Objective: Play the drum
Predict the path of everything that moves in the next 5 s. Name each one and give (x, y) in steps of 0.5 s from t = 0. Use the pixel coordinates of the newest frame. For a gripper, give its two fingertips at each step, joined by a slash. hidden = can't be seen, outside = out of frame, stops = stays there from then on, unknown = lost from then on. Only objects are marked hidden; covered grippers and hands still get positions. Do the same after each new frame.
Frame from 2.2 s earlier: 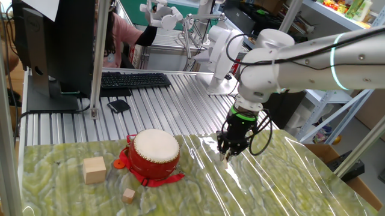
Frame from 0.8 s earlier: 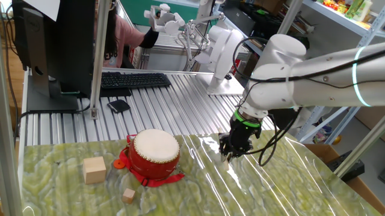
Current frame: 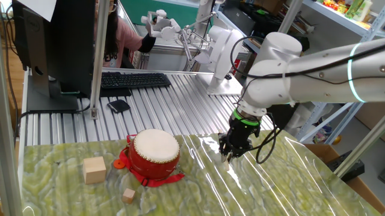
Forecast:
wooden drumstick: (224, 152) (225, 152) (226, 150) (226, 149) (221, 149) (218, 150) (216, 152) (212, 153) (209, 154) stops
gripper: (223, 162)/(226, 162) (223, 161)/(226, 162) (223, 160)/(226, 161) (223, 159)/(227, 160) (220, 161)/(223, 161) (216, 164)/(220, 164) (212, 168)/(215, 169) stops

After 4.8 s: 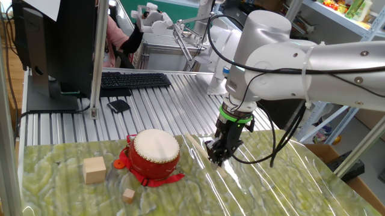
wooden drumstick: (206, 155) (208, 155) (210, 155) (211, 155) (212, 155) (211, 155) (210, 155) (209, 155) (207, 153) (198, 152) (187, 152)
gripper: (213, 169)/(216, 168) (212, 169)/(216, 168) (212, 169)/(216, 168) (212, 168)/(216, 168) (212, 168)/(216, 168) (212, 169)/(216, 168) (212, 169)/(216, 168) (212, 169)/(216, 168) (210, 167)/(213, 167) (202, 164)/(205, 164) (184, 165)/(188, 165)

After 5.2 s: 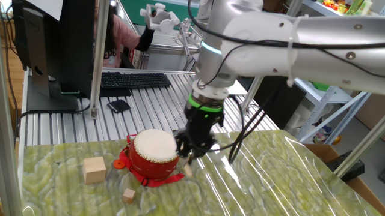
wooden drumstick: (182, 152) (177, 153) (178, 152) (178, 150) (178, 142) (174, 139) (168, 143) (163, 149) stops
gripper: (177, 169)/(181, 169) (172, 170)/(176, 170) (170, 170)/(174, 170) (169, 164)/(173, 164) (169, 156)/(173, 156) (164, 158)/(168, 158) (159, 164)/(163, 164) (156, 168)/(160, 168) (161, 160)/(165, 161) (159, 163)/(164, 163) (156, 169)/(159, 169)

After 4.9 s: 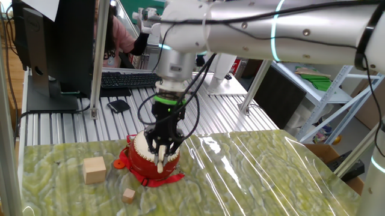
wooden drumstick: (162, 148) (162, 149) (168, 144) (175, 139) (182, 137) (195, 138) (203, 139) (208, 141) (212, 141) (219, 142) (221, 141)
gripper: (156, 166)/(160, 167) (156, 166)/(160, 167) (162, 159)/(166, 159) (169, 153)/(173, 153) (184, 150)/(188, 150) (194, 153)/(198, 153) (205, 156)/(208, 156) (209, 156)/(213, 156) (215, 157)/(218, 157) (221, 156)/(224, 156) (224, 157)/(227, 156)

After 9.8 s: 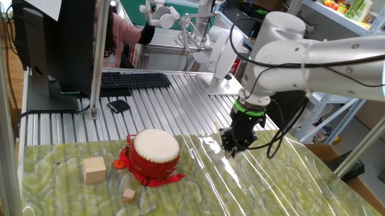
wooden drumstick: (225, 143) (229, 141) (231, 142) (229, 145) (226, 148) (225, 150) (224, 153) (223, 155) (221, 159) (220, 163) (220, 163)
gripper: (227, 158)/(230, 158) (232, 154)/(236, 154) (234, 155)/(237, 155) (230, 156)/(233, 156) (228, 162)/(231, 161) (228, 164)/(231, 164) (226, 167)/(229, 167) (224, 169)/(227, 169) (223, 171)/(225, 171) stops

